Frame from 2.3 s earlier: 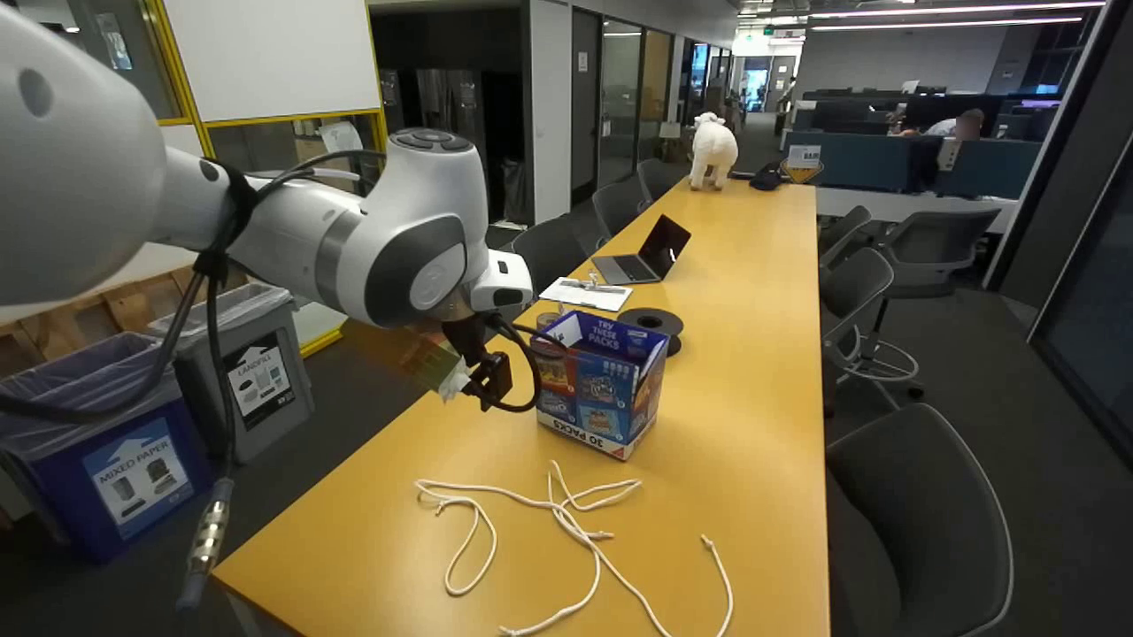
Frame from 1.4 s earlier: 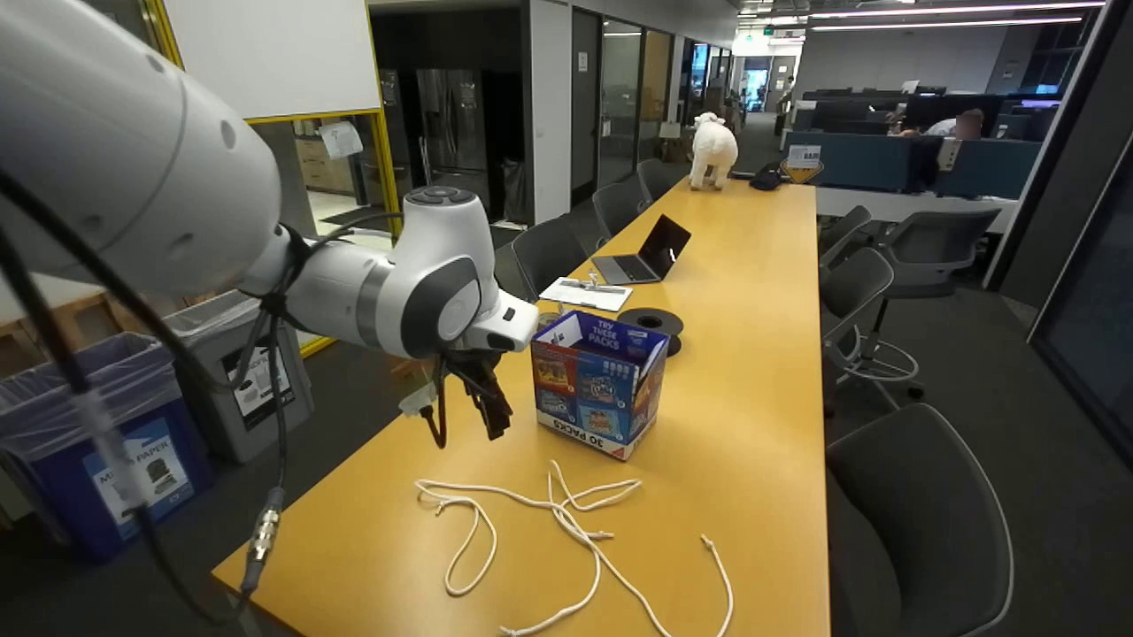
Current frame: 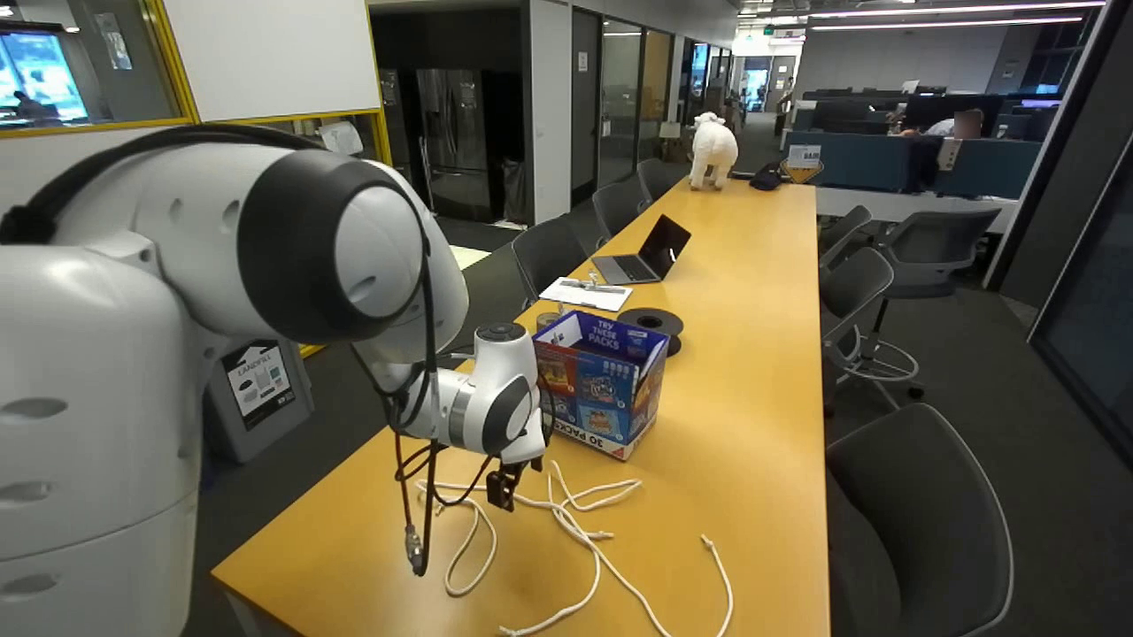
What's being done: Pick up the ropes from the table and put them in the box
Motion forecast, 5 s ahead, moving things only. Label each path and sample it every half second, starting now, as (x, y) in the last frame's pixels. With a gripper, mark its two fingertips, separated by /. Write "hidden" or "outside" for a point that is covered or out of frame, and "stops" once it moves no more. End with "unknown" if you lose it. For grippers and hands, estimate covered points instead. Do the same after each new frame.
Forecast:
gripper: (509, 508)/(534, 470) (538, 502)/(564, 466) (546, 509)/(574, 476) (545, 510)/(574, 479) (542, 517)/(569, 486) (543, 518)/(568, 487) (544, 520)/(569, 489) (544, 525)/(569, 494) (546, 521)/(570, 490) (549, 520)/(570, 491) (560, 512)/(567, 501)

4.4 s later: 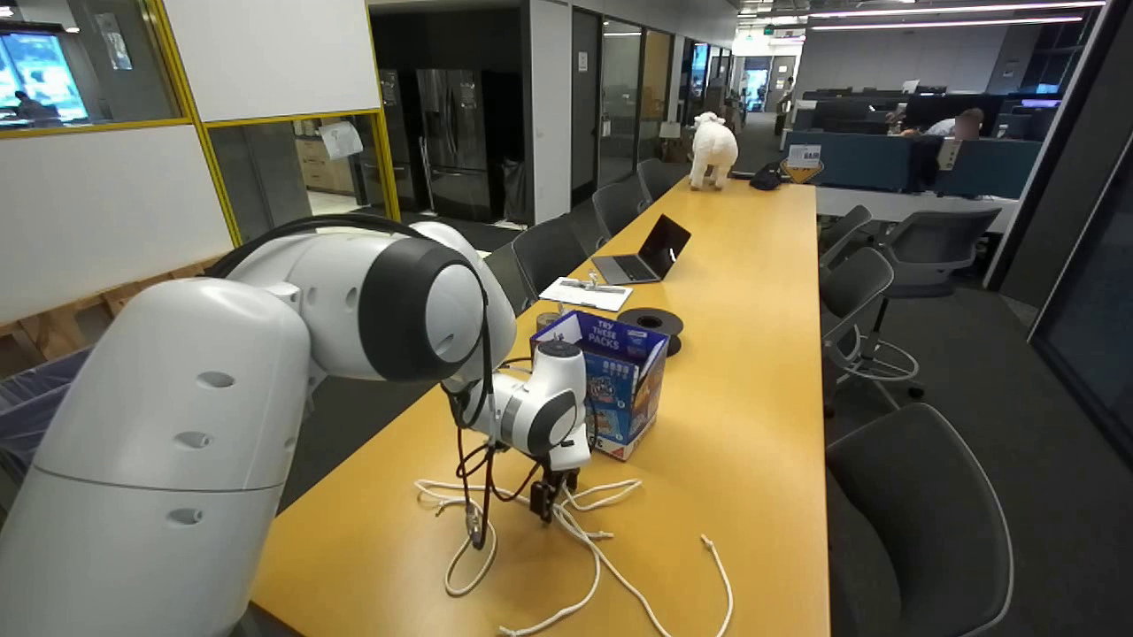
white rope: (501, 518) (503, 518) (506, 517) (515, 502) (525, 487) (559, 432) (588, 357) (596, 323) (597, 305) (598, 287) (593, 279)
white rope: (614, 570) (616, 570) (618, 568) (630, 527) (643, 487) (640, 395) (643, 317) (642, 277) (639, 249) (636, 221) (627, 212)
gripper: (547, 520)/(570, 489) (558, 513)/(568, 499) (564, 509)/(567, 505) (590, 480)/(591, 475) (614, 399)/(613, 395) (626, 286)/(625, 282) (636, 200)/(635, 195) (635, 148)/(634, 143) (640, 118)/(639, 113) (629, 95)/(628, 92) (615, 83)/(614, 79)

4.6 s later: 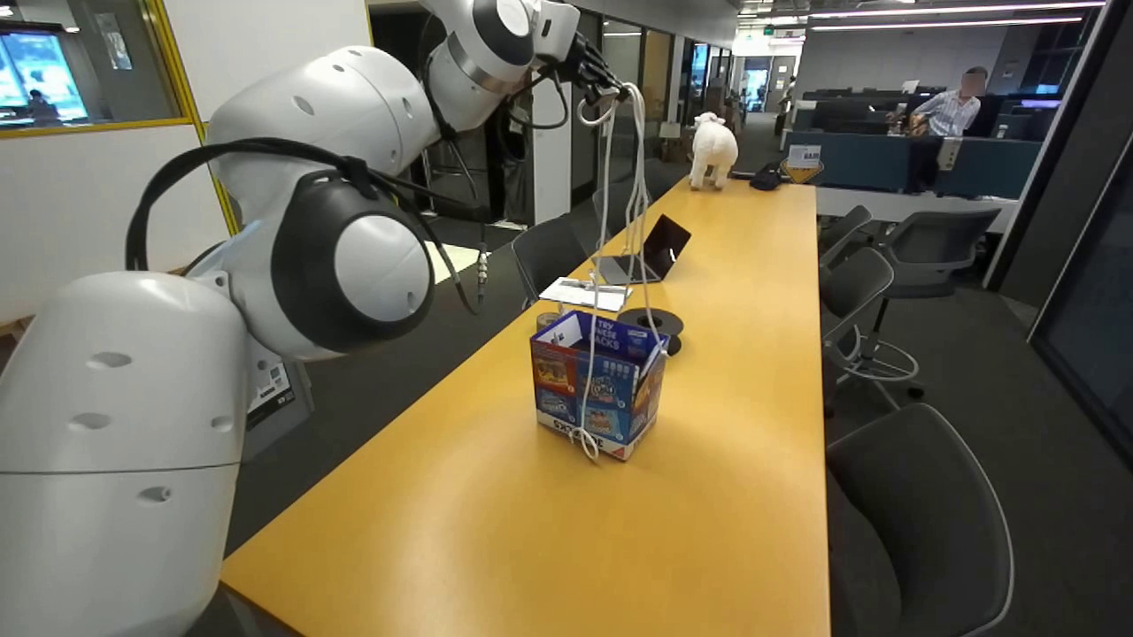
white rope: (598, 283) (592, 278) (587, 278) (585, 293) (580, 316) (569, 344) (556, 366) (548, 386) (542, 400) (540, 409) (540, 414)
white rope: (635, 216) (625, 211) (619, 214) (622, 238) (623, 263) (617, 288) (613, 313) (614, 335) (611, 353) (609, 361) hidden
gripper: (626, 94)/(625, 90) (614, 82)/(613, 79) (612, 92)/(610, 89) (618, 125)/(617, 122) (625, 168)/(625, 165) (614, 208)/(614, 205) (611, 253)/(611, 251) (609, 298)/(609, 296) (603, 331)/(603, 329) (604, 341)/(603, 335) (598, 331)/(591, 310)

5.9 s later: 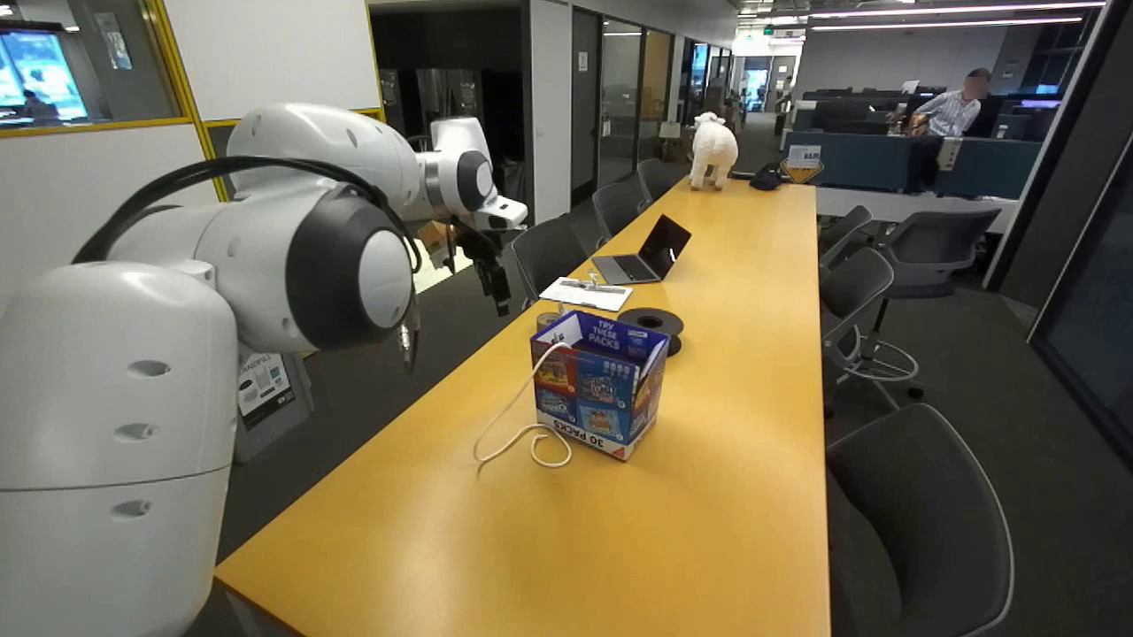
gripper: (506, 314)/(492, 295) (503, 383)/(481, 368) (534, 436)/(504, 417) (549, 445)/(514, 427) (554, 445)/(516, 431) (560, 438)/(521, 426) (550, 425)/(511, 411) (537, 416)/(500, 398) (528, 439)/(493, 424) (536, 440)/(501, 432) (535, 437)/(500, 431)

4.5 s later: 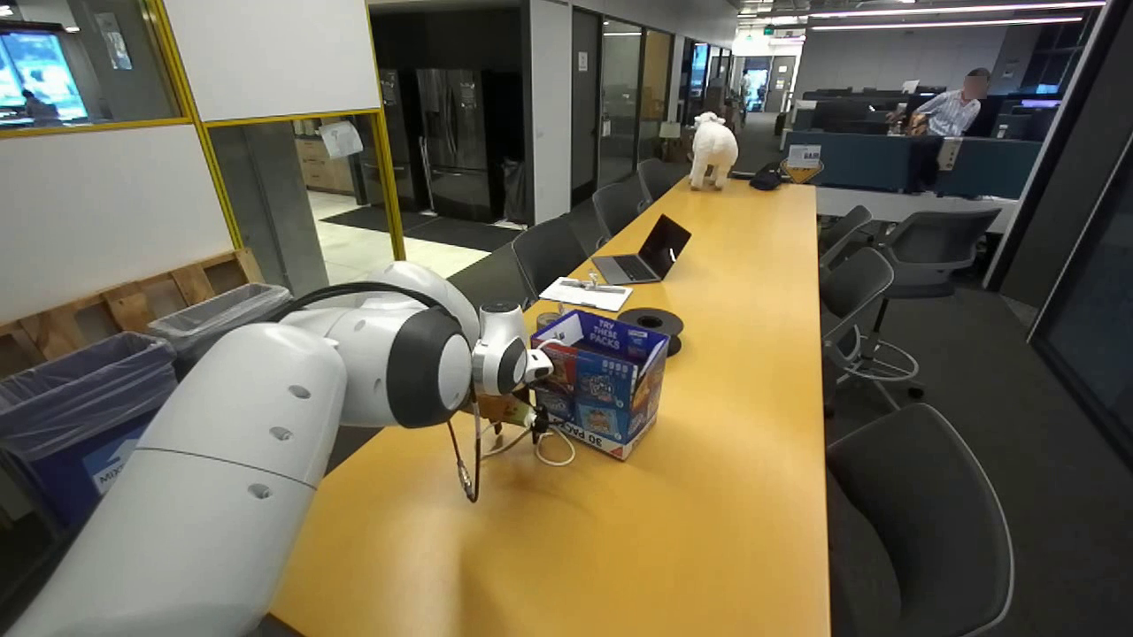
gripper: (535, 440)/(500, 432) (535, 436)/(500, 431) (550, 436)/(515, 428) (549, 442)/(515, 429) (551, 444)/(516, 432) (552, 443)/(517, 432) (552, 442)/(517, 432) (551, 443)/(519, 434) (542, 441)/(530, 438) (539, 439)/(534, 438) (526, 431)/(522, 430)

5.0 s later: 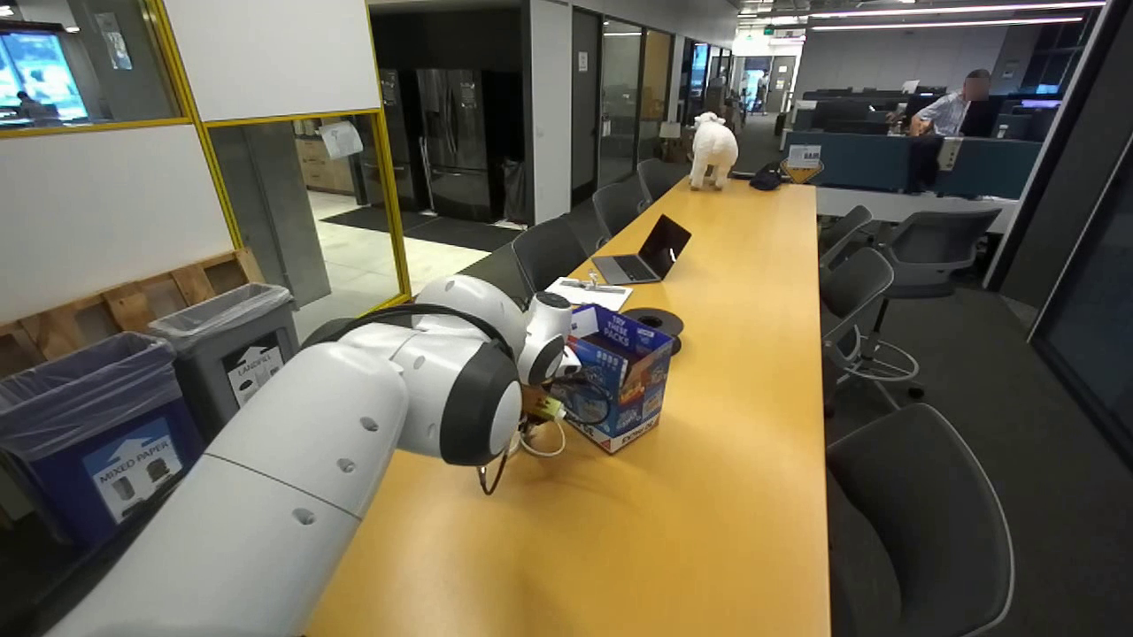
white rope: (545, 414) (556, 385) (573, 355) (597, 324) (622, 293) (627, 318) (616, 347) hidden hidden hidden hidden
gripper: (526, 431)/(522, 430) (544, 374)/(540, 371) (569, 294)/(565, 292) (599, 231)/(595, 230) (633, 218)/(629, 217) (639, 263)/(635, 262) (634, 302)/(625, 298) (635, 323)/(607, 313) (646, 329)/(606, 318) (648, 347)/(603, 336) (651, 338)/(603, 327)

